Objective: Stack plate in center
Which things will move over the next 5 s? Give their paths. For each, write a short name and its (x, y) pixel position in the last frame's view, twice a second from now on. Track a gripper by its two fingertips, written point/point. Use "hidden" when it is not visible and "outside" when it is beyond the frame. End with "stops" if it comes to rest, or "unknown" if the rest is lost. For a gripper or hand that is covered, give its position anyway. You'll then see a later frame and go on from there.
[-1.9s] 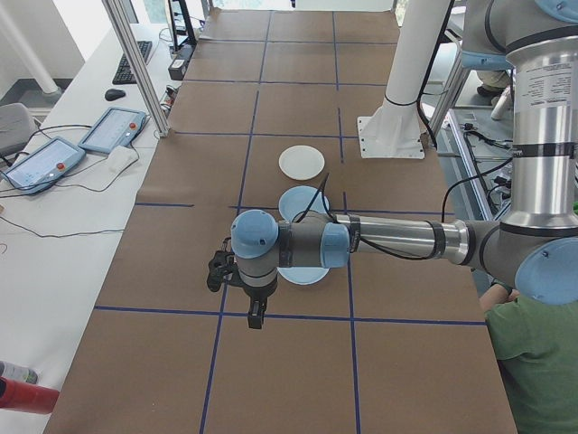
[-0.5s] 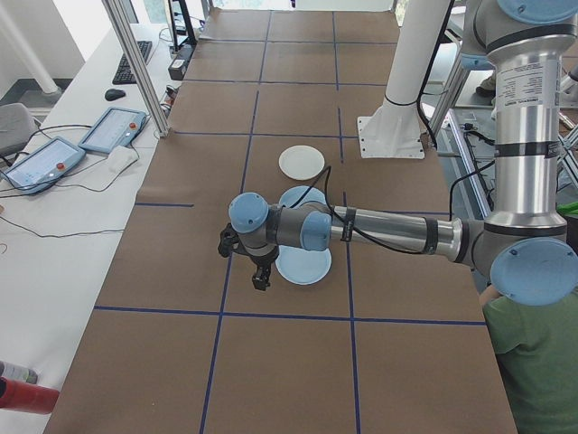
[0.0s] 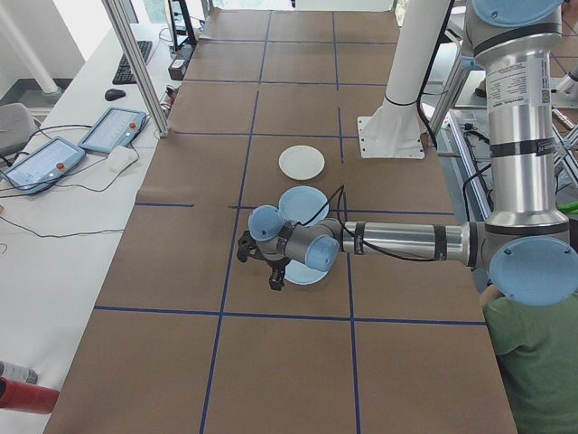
light blue plate: (303, 259) (303, 259) (303, 259) (303, 259) (303, 259) (303, 258) (303, 244) (303, 222) (303, 212) (304, 206) (304, 201)
robot gripper: (275, 289)/(280, 286) (283, 294)/(289, 290) (291, 297)/(296, 294) (292, 297)/(296, 294) (292, 297)/(295, 295) (290, 295)/(293, 294) (289, 280)/(291, 279) (288, 257)/(291, 255) (290, 244)/(293, 242) (292, 235)/(295, 233) (294, 226)/(297, 224)

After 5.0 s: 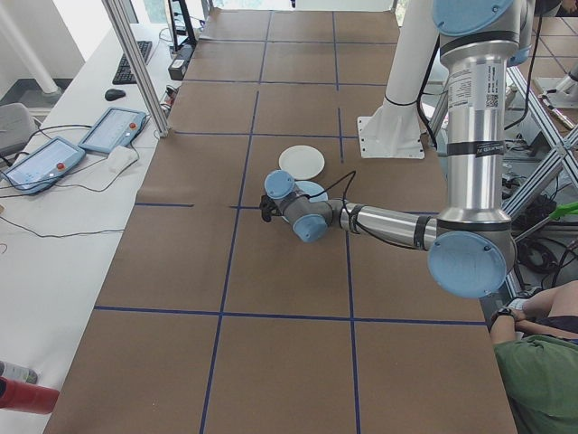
robot gripper: (294, 226)/(297, 224) (294, 225)/(298, 222) (293, 208)/(298, 205) (293, 184)/(297, 180) (301, 174)/(305, 171) (307, 171)/(310, 168) (308, 170)/(310, 167) (307, 170)/(310, 168) (306, 171)/(309, 169) (301, 177)/(304, 175) (298, 187)/(301, 185)

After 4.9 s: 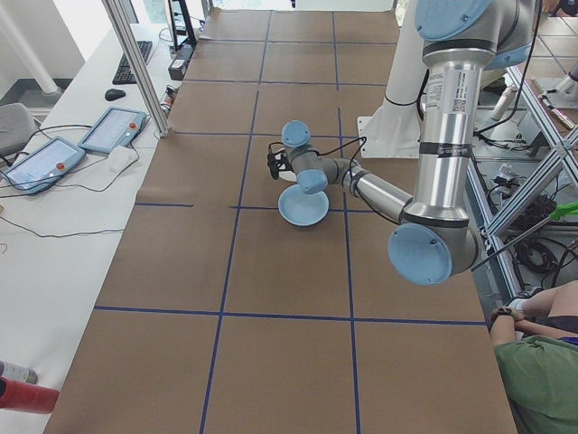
cream white plate: (299, 165) (303, 180) (304, 189) (304, 195) (304, 201) stops
robot gripper: (297, 181)/(300, 179) (300, 201)/(303, 199) (301, 212)/(304, 210) (300, 218)/(303, 216) (299, 224)/(303, 222) (293, 243)/(297, 240) (285, 266)/(289, 263) (268, 291)/(271, 288) (267, 311)/(269, 307) (273, 328)/(274, 324) (272, 339)/(273, 334)

